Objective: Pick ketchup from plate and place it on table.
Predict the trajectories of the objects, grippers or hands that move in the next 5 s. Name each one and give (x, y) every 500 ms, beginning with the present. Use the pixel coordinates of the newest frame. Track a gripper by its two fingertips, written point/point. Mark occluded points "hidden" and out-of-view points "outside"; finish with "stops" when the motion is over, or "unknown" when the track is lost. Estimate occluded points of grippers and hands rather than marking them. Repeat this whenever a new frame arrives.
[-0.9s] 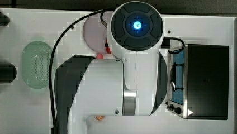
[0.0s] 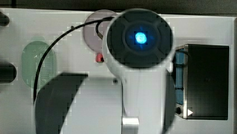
red ketchup bottle: hidden hidden hidden hidden (112, 35) (112, 34) (112, 33) (115, 26) hidden hidden hidden
gripper: (134, 74)/(113, 55) (127, 59)/(109, 47) (127, 45)/(109, 39) (123, 44)/(107, 42) (119, 43)/(104, 42) (119, 43)/(105, 42) (117, 41)/(107, 40) (119, 38)/(108, 37) (125, 34)/(111, 30) (131, 60)/(117, 55) (134, 76)/(122, 71)

